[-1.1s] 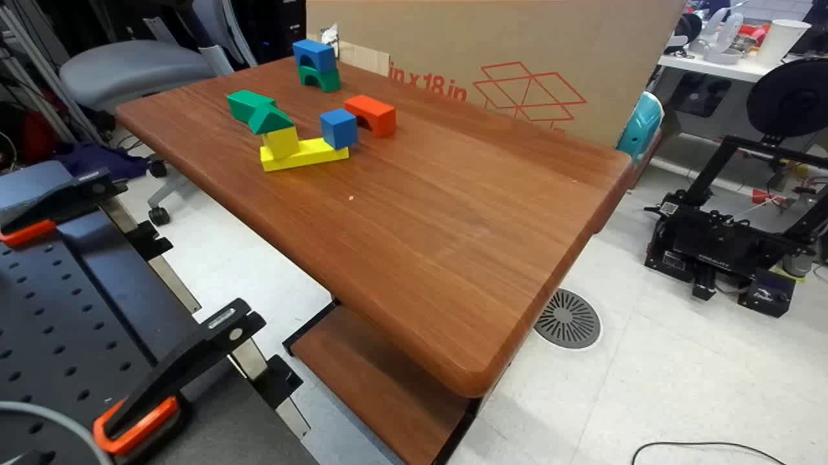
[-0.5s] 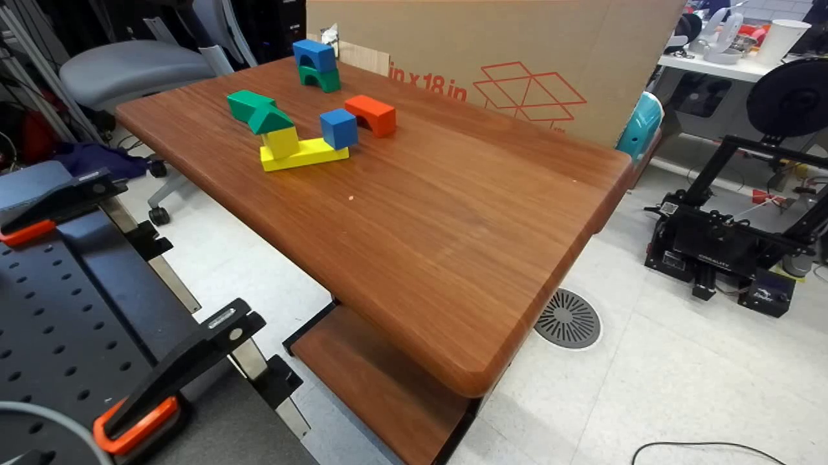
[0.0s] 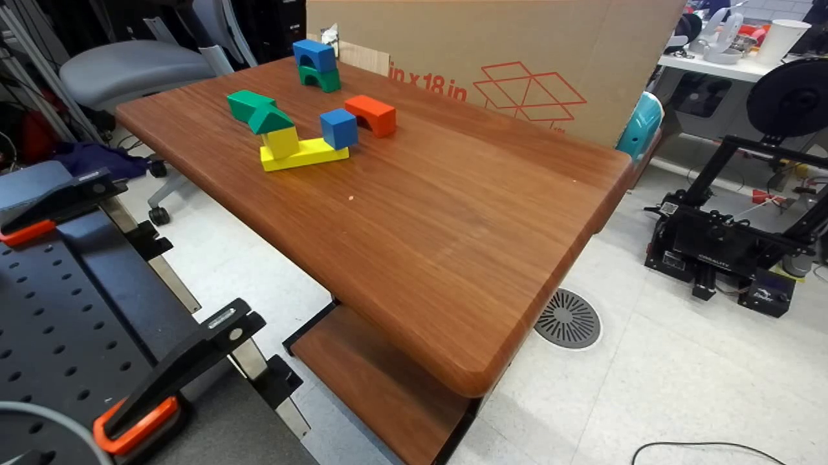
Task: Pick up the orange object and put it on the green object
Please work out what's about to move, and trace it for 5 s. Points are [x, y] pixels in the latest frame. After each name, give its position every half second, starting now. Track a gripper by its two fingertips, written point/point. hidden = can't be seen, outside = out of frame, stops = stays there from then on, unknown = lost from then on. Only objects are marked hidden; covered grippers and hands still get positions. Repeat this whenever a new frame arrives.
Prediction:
orange arch block: [370, 115] [370, 115] [370, 115] [370, 115] [370, 115] [370, 115] [370, 115] [369, 115] [364, 90] [313, 52] [271, 55]
black robot gripper: outside outside outside outside [312, 8]/[369, 26] [334, 47]/[388, 69] [347, 81]/[396, 104] [354, 102]/[389, 124] [351, 78]/[387, 102] [300, 39]/[336, 62] [257, 43]/[292, 66]

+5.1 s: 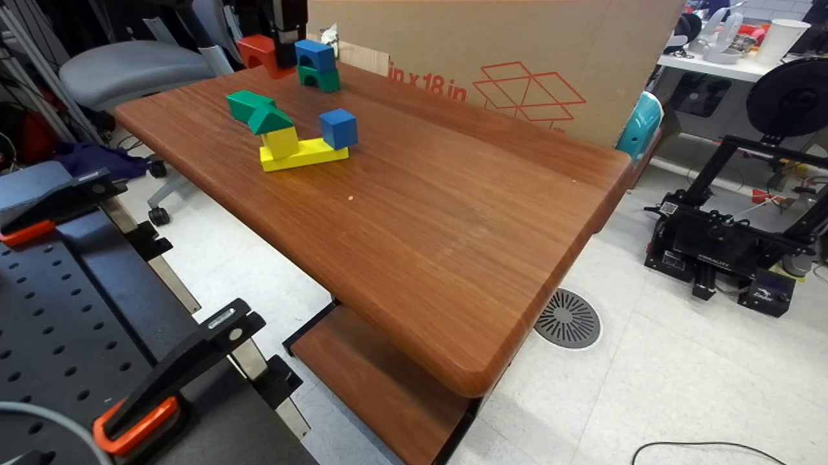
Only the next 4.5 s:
orange arch block: [265, 56] [251, 64] [241, 74] [241, 82] [242, 85] [244, 86] [249, 86] stops
black robot gripper: [251, 44]/[286, 67] [238, 52]/[272, 75] [228, 61]/[261, 84] [229, 68]/[263, 91] [229, 71]/[264, 93] [231, 72]/[266, 93] [229, 70]/[273, 91] [214, 64]/[263, 85] [194, 52]/[243, 72] [177, 35]/[226, 57]

